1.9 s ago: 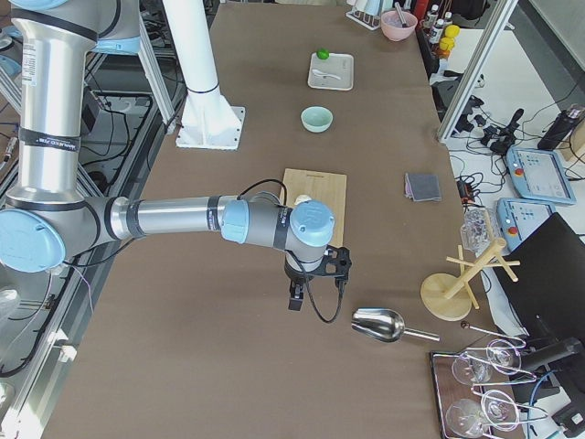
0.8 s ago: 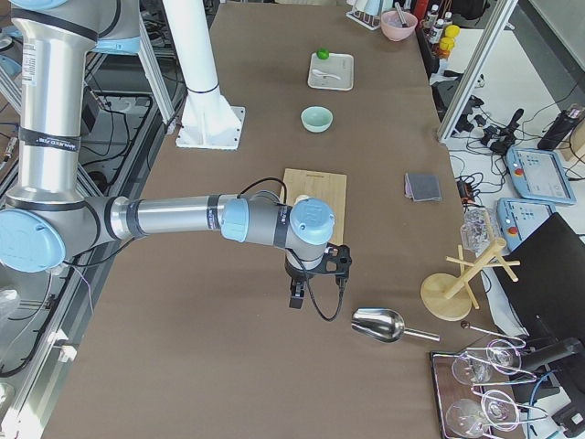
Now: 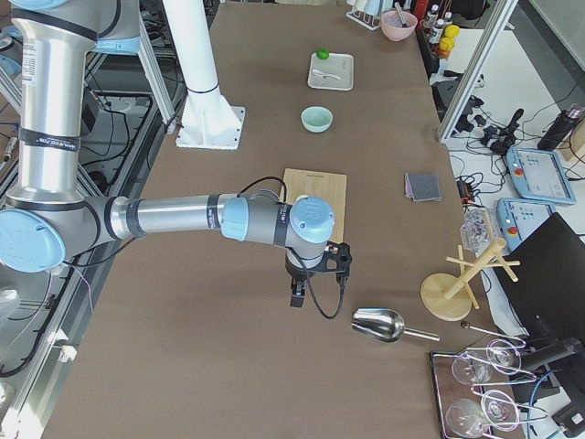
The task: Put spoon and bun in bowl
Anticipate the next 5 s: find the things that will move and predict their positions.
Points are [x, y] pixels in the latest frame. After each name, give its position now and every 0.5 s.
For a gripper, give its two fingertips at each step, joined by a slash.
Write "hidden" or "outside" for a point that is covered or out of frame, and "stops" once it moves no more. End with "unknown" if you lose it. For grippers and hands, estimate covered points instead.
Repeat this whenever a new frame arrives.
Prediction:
left gripper: [296, 306]/[298, 299] [297, 306]/[299, 298] [305, 293]/[307, 286] [314, 279]/[315, 272] [321, 266]/[322, 259] [323, 255]/[324, 249] [327, 243]/[327, 237] [333, 227]/[333, 221] [335, 221]/[335, 215] [331, 214]/[332, 208] [325, 207]/[326, 201]
right gripper: outside outside outside outside [343, 33]/[343, 30] [338, 52]/[338, 48] [332, 70]/[332, 66] [327, 78]/[327, 74] [328, 76]/[328, 73] [332, 75]/[332, 73] [337, 76]/[337, 73]

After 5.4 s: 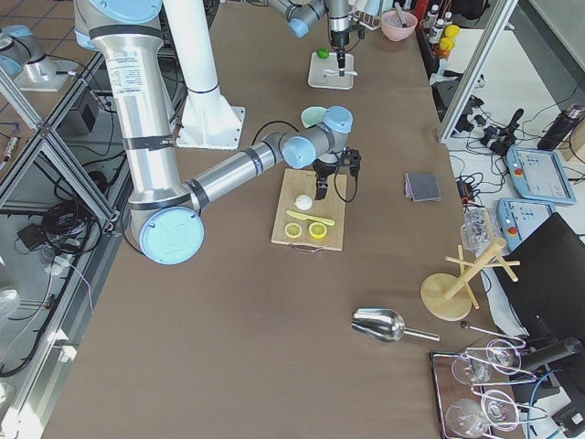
white spoon: [339, 72] [338, 74] [337, 77] [335, 82] [331, 91] hidden hidden hidden hidden [326, 119] [326, 119]
white bun: [303, 202] [303, 202] [303, 202] [306, 193] [310, 175] [313, 161] [315, 151] [317, 139] [322, 122] [327, 107] [321, 110]
left gripper: [319, 200]/[321, 195] [313, 203]/[315, 197] [307, 205]/[309, 199] [306, 197]/[308, 191] [311, 176]/[312, 171] [314, 162]/[315, 158] [316, 153]/[316, 148] [318, 141]/[319, 136] [322, 124]/[323, 119] [326, 108]/[326, 104] [320, 110]/[320, 106]
right gripper: [342, 76]/[342, 73] [341, 78]/[341, 75] [340, 80]/[340, 77] [337, 85]/[337, 82] [333, 94]/[333, 91] [328, 103]/[328, 100] [322, 112]/[322, 109] [327, 106]/[327, 103] [341, 83]/[341, 80] [355, 62]/[355, 58] [355, 54]/[355, 51]

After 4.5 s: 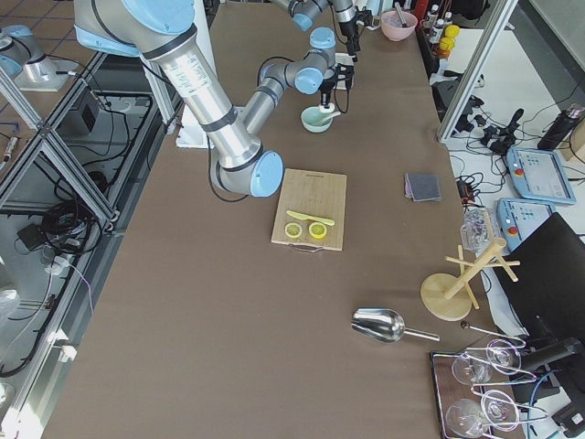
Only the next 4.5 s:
white bun: [327, 107] [321, 110] [319, 113] stops
left gripper: [326, 108]/[326, 104] [320, 110]/[320, 106] [318, 110]/[318, 106] [319, 110]/[319, 105] [324, 117]/[324, 112] [329, 163]/[329, 158] [334, 218]/[335, 212] [340, 273]/[341, 266] [334, 294]/[335, 286] [324, 303]/[326, 296]
right gripper: [355, 62]/[355, 59] [355, 55]/[355, 51] [354, 50]/[354, 46] [351, 47]/[351, 43] [351, 31]/[351, 28] outside outside outside outside outside

